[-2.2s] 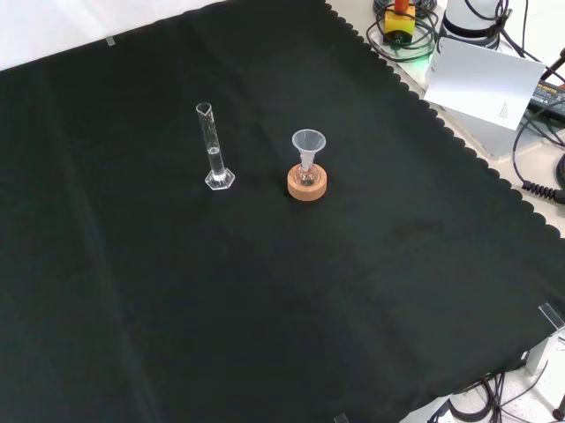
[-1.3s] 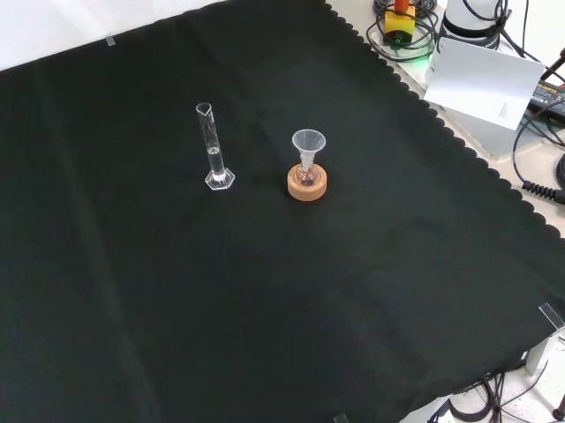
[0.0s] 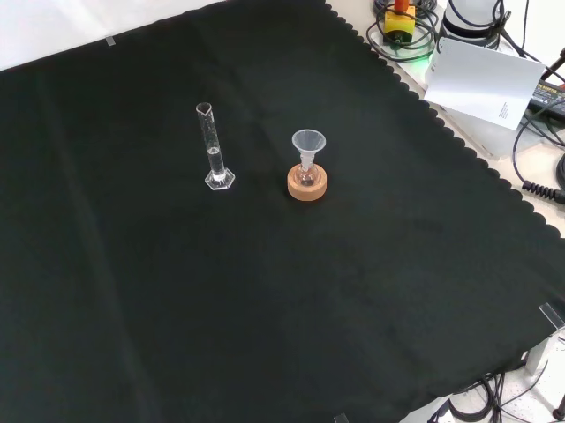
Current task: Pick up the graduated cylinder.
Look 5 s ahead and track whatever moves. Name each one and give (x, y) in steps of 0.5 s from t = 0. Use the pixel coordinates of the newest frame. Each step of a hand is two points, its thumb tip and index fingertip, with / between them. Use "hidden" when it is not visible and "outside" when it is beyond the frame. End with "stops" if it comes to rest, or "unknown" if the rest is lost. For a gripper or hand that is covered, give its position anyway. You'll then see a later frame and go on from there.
white five-fingered robot hand: outside outside (222, 44)/(160, 30) (221, 57)/(158, 45) (226, 90)/(168, 84) (230, 105)/(173, 100) (230, 117)/(177, 116) (230, 128)/(181, 131) (232, 135)/(183, 138) (233, 142)/(185, 145) (230, 144)/(182, 147)

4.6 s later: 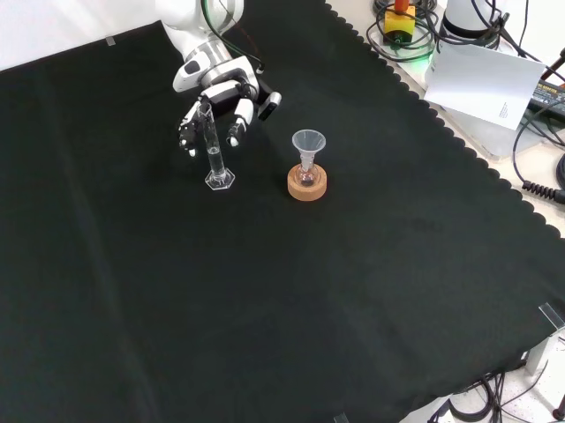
clear glass graduated cylinder: (214, 149) (214, 149) (214, 149) (215, 149) (215, 150) (212, 151) (211, 151) (208, 147) (208, 137) (212, 119) (222, 98)
white five-fingered robot hand: (233, 144)/(185, 145) (230, 145)/(182, 147) (232, 149)/(186, 151) (234, 154)/(191, 156) (233, 156)/(194, 159) (228, 154)/(192, 157) (225, 155)/(191, 158) (221, 149)/(189, 152) (218, 141)/(190, 142) (222, 125)/(196, 124) (234, 106)/(206, 101)

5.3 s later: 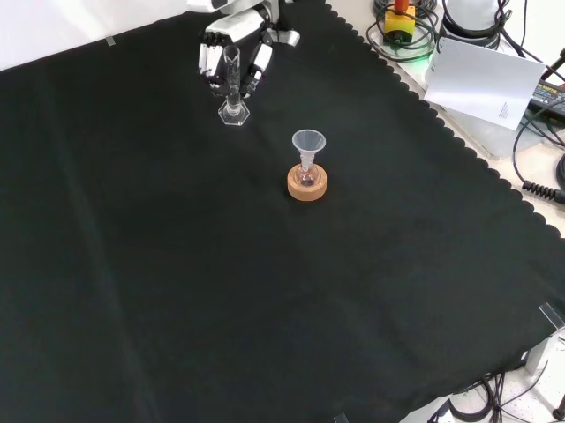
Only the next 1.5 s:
clear glass graduated cylinder: (233, 87) (260, 81) (270, 81) (275, 83)
white five-fingered robot hand: (245, 95)/(216, 88) (272, 89)/(246, 82) (283, 87)/(257, 84) (289, 88)/(262, 86)

